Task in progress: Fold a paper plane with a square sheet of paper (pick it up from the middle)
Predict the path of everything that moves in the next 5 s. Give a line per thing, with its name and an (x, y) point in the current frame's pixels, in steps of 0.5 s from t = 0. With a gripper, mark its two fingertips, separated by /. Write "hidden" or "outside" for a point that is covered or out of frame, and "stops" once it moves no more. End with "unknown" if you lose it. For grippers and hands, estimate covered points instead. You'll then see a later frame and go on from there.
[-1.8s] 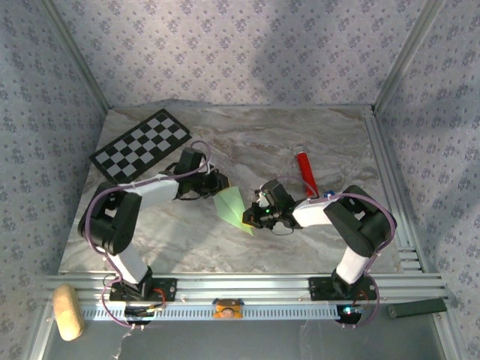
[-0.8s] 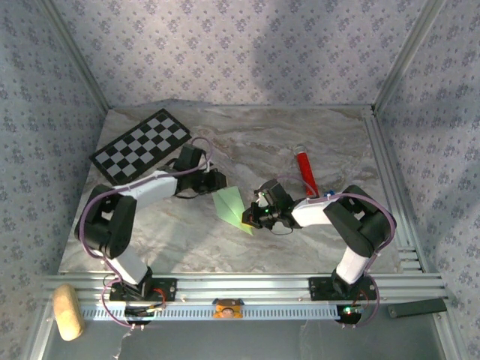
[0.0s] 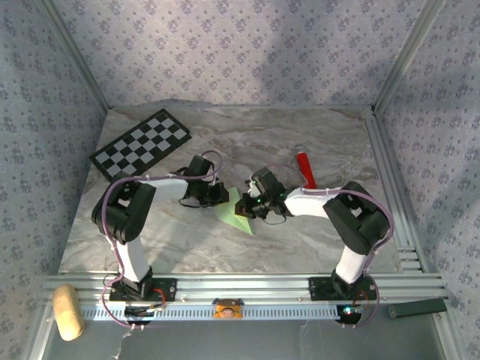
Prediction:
robot's right gripper: (235, 213)/(235, 213) (235, 217)/(235, 217) (250, 228)/(251, 228) (255, 228)/(262, 231) (255, 230)/(260, 233) (255, 230)/(260, 232) (254, 229)/(260, 232) (254, 229)/(258, 231) (247, 224)/(249, 225) (254, 231)/(257, 232) (254, 230)/(259, 233)

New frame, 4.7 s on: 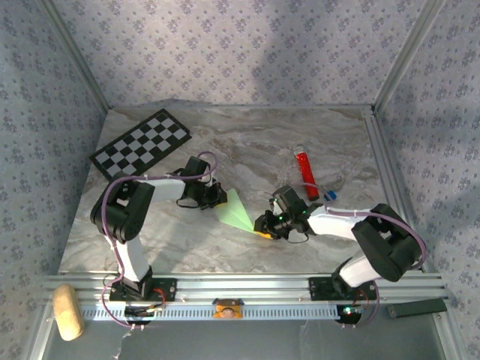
light green folded paper: (233, 210) (233, 210) (233, 210) (232, 209) (232, 210) (232, 210) (232, 210) (232, 209) (241, 199) (262, 176) (250, 196)
robot's left gripper: (226, 203)/(227, 202) (226, 202)/(227, 202) (226, 202)/(227, 202) (225, 201)/(226, 201) (225, 202)/(226, 201) (225, 202)/(226, 201) (225, 201)/(226, 201) (225, 202)/(226, 201) (218, 183)/(228, 179) (192, 180)/(206, 174) (164, 186)/(178, 176)
robot's right gripper: (255, 230)/(260, 233) (254, 230)/(259, 233) (253, 230)/(257, 233) (251, 228)/(255, 231) (250, 229)/(255, 232) (249, 229)/(252, 232) (245, 227)/(248, 229) (247, 226)/(248, 227) (253, 216)/(253, 216) (274, 201)/(274, 201) (268, 212)/(268, 212)

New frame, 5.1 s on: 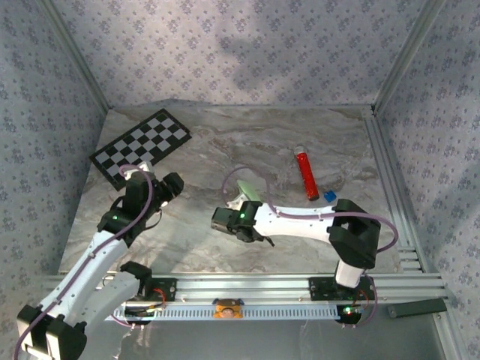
light green folded paper: (247, 200) (238, 209) (239, 210) (240, 211) stops
robot's left gripper: (162, 188)/(177, 178) (160, 194)/(175, 183) (178, 200)/(189, 192) (196, 197)/(201, 193) (225, 192)/(226, 191) (234, 194)/(235, 193) (235, 203)/(236, 202) (232, 209)/(233, 209) stops
robot's right gripper: (263, 218)/(263, 217) (235, 231)/(242, 225) (247, 214)/(249, 214) (237, 223)/(238, 223) (236, 222)/(238, 223) (250, 208)/(252, 210) (258, 211)/(263, 214) (255, 212)/(262, 217) (253, 211)/(259, 215) (250, 209)/(255, 213) (246, 205)/(251, 209)

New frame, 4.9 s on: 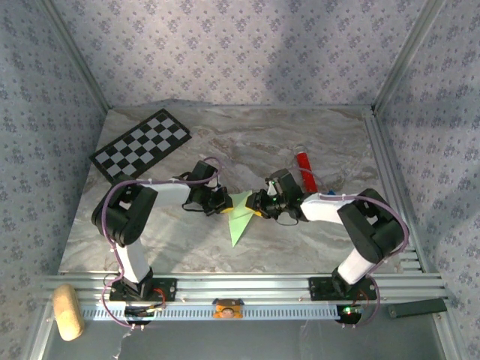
light green folded paper: (240, 214) (240, 214) (240, 214) (240, 213) (245, 209) (252, 208) (257, 207) stops
robot's left gripper: (232, 208)/(233, 208) (232, 209)/(233, 208) (232, 208)/(233, 208) (232, 208)/(233, 208) (227, 198)/(234, 195) (236, 210)/(243, 211) (247, 218)/(254, 222) (247, 221)/(254, 226) (242, 221)/(248, 226) stops
robot's right gripper: (246, 205)/(251, 209) (244, 203)/(249, 206) (245, 205)/(249, 207) (246, 205)/(247, 205) (253, 203)/(253, 203) (264, 202)/(264, 203) stops

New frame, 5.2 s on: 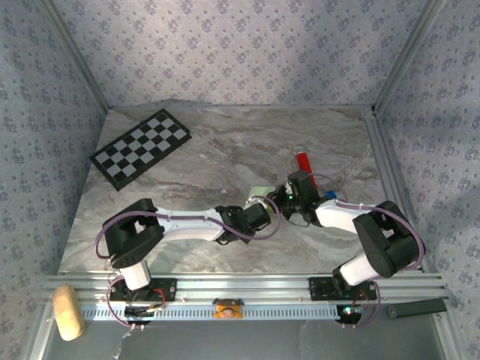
robot's right gripper: (264, 201)/(264, 201) (268, 198)/(272, 204) (279, 197)/(284, 204) (280, 198)/(285, 204) (277, 198)/(283, 204) (269, 203)/(275, 207) (254, 201)/(257, 203) (249, 202)/(251, 203) stops

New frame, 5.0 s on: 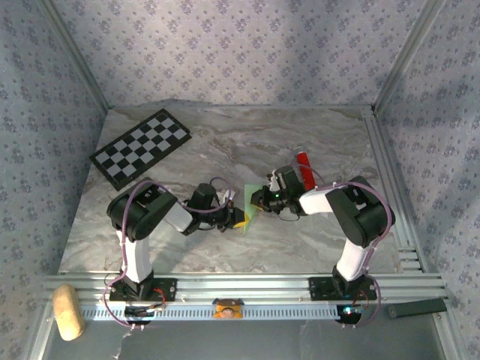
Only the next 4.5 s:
robot's left gripper: (248, 220)/(248, 220) (248, 221)/(249, 220) (246, 223)/(248, 222) (246, 225)/(246, 225) (246, 226)/(246, 226) (244, 230)/(245, 229) (243, 232)/(243, 232) (239, 237)/(243, 236) (245, 217)/(245, 217) (255, 215)/(255, 215)

